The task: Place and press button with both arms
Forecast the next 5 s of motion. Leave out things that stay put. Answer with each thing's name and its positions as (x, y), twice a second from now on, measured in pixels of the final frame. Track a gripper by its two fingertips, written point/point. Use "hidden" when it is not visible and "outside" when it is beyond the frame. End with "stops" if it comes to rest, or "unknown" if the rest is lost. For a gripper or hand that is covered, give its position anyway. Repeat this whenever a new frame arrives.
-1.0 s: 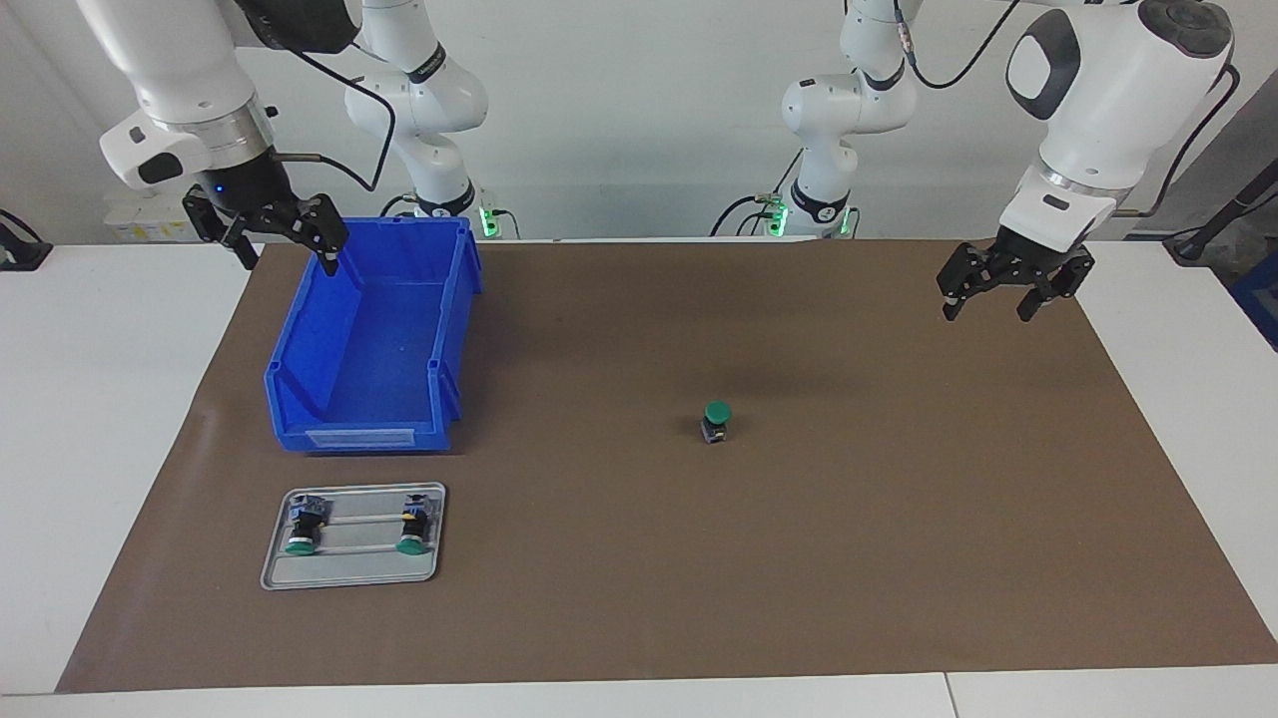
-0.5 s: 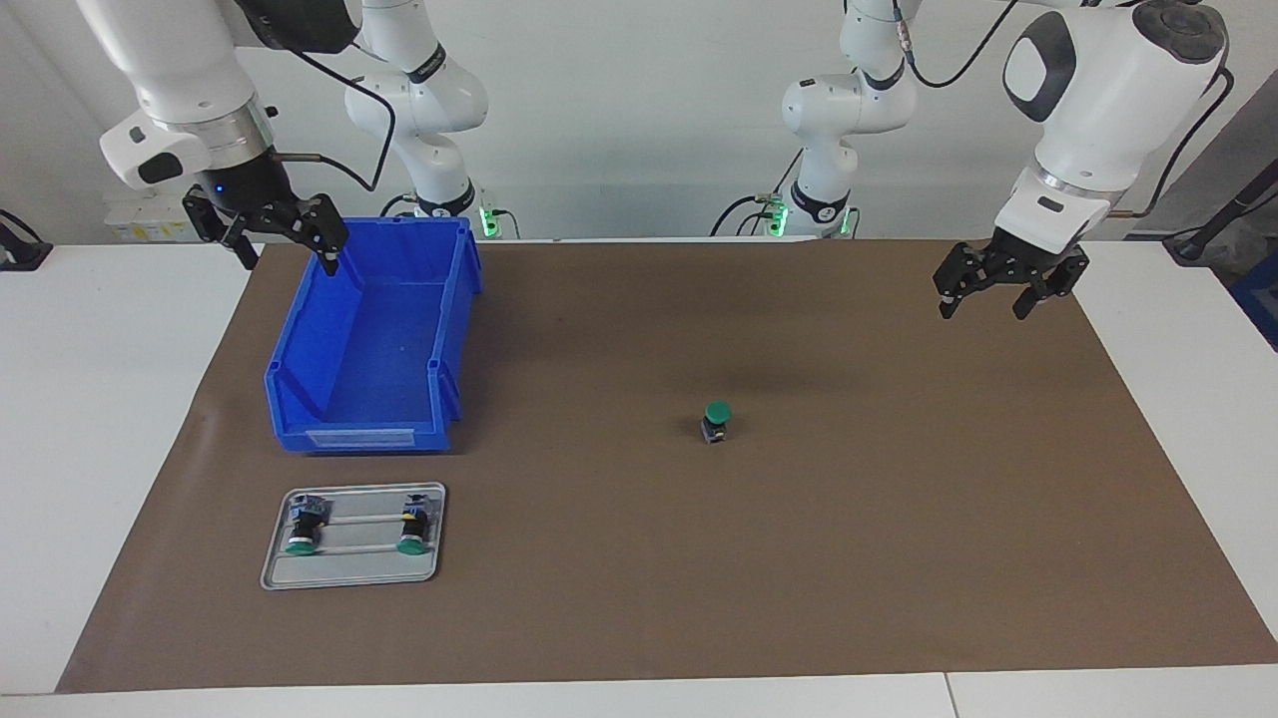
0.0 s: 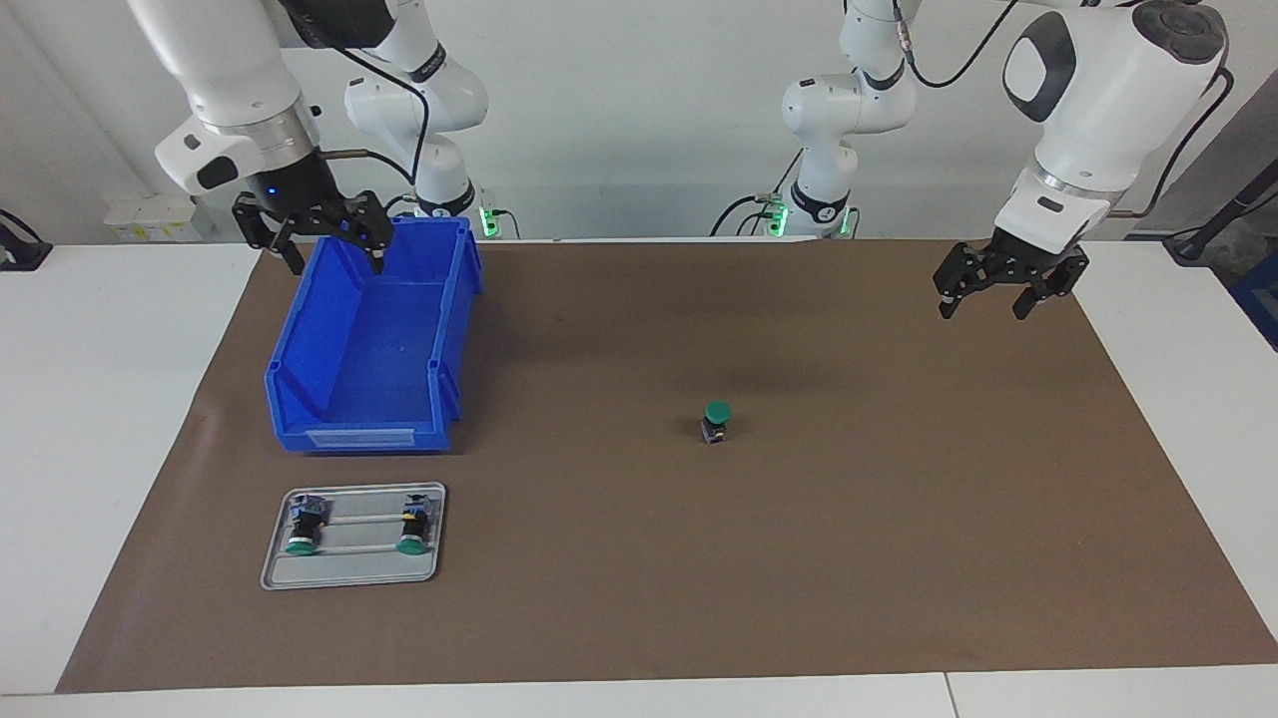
green push button: (715, 421) (715, 421) (715, 421) (715, 421) (715, 421) (708, 420) (663, 415) (617, 410) (539, 403) (402, 392) (355, 380)
robot's right gripper: (302, 269)/(376, 269) (474, 297)/(540, 299) (626, 328)/(674, 332) (667, 355)/(707, 357) (680, 409)/(733, 410) (690, 418)/(742, 418) (700, 425)/(728, 425) (679, 425)/(701, 426) (503, 402)/(529, 405) (343, 388)/(370, 388) (354, 383)/(377, 383)

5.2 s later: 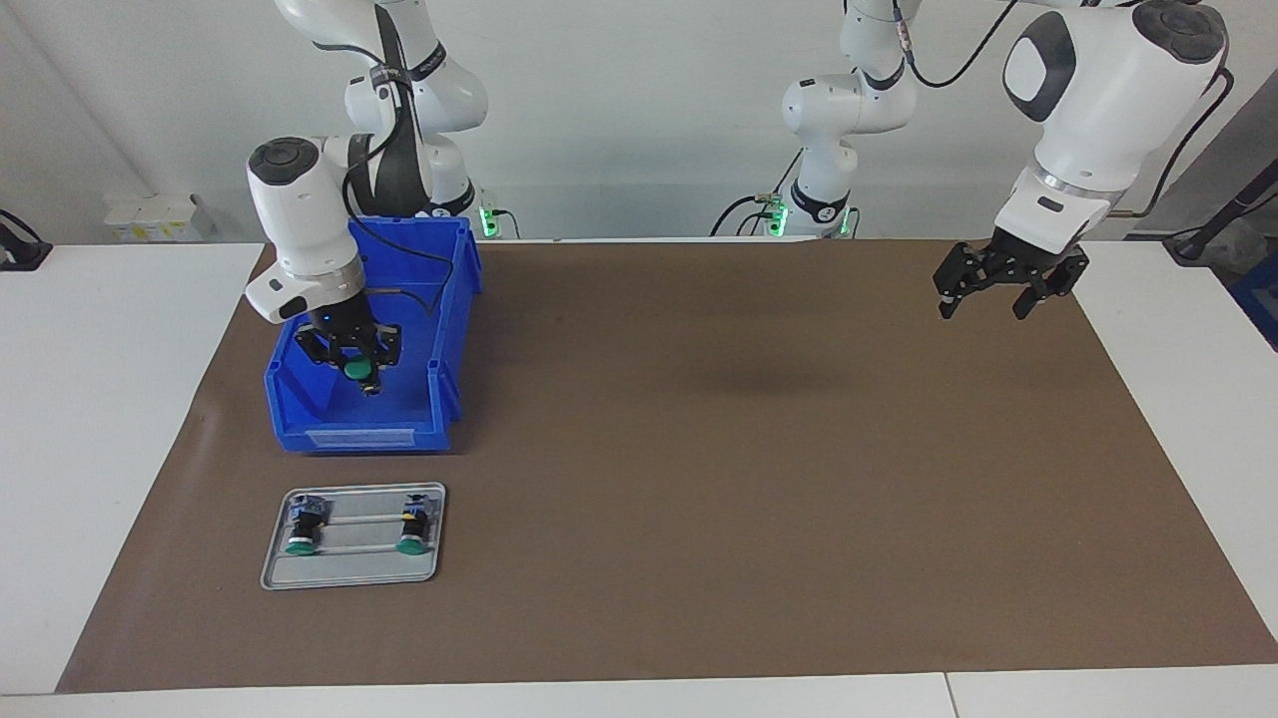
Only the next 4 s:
robot's right gripper: (354, 378)/(377, 379) (362, 385)/(384, 385) (369, 382)/(390, 382) (367, 382)/(397, 383) (341, 373)/(398, 374) (310, 348)/(373, 351) (255, 274)/(327, 279) (233, 247)/(308, 254) (245, 256)/(320, 262)

